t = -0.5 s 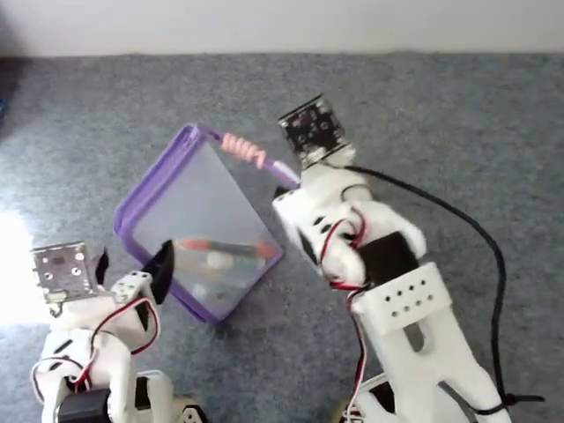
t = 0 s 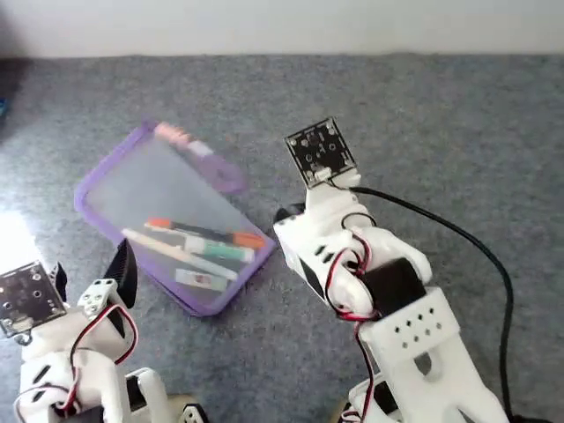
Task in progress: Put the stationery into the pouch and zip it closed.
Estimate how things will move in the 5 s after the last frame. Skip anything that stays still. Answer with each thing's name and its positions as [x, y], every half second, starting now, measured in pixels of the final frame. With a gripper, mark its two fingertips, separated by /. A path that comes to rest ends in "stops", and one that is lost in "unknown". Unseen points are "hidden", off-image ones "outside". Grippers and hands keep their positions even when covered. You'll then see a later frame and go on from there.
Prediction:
left gripper: [59, 263]/[126, 239] [85, 262]/[122, 250] [112, 262]/[118, 262] [133, 272]/[139, 272] [154, 282]/[160, 283] [159, 284]/[164, 285] stops
right gripper: [280, 210]/[298, 204] [340, 224]/[352, 221] [399, 238]/[406, 237] [398, 266]/[405, 265] [397, 293]/[403, 293] [396, 300]/[402, 300] stops

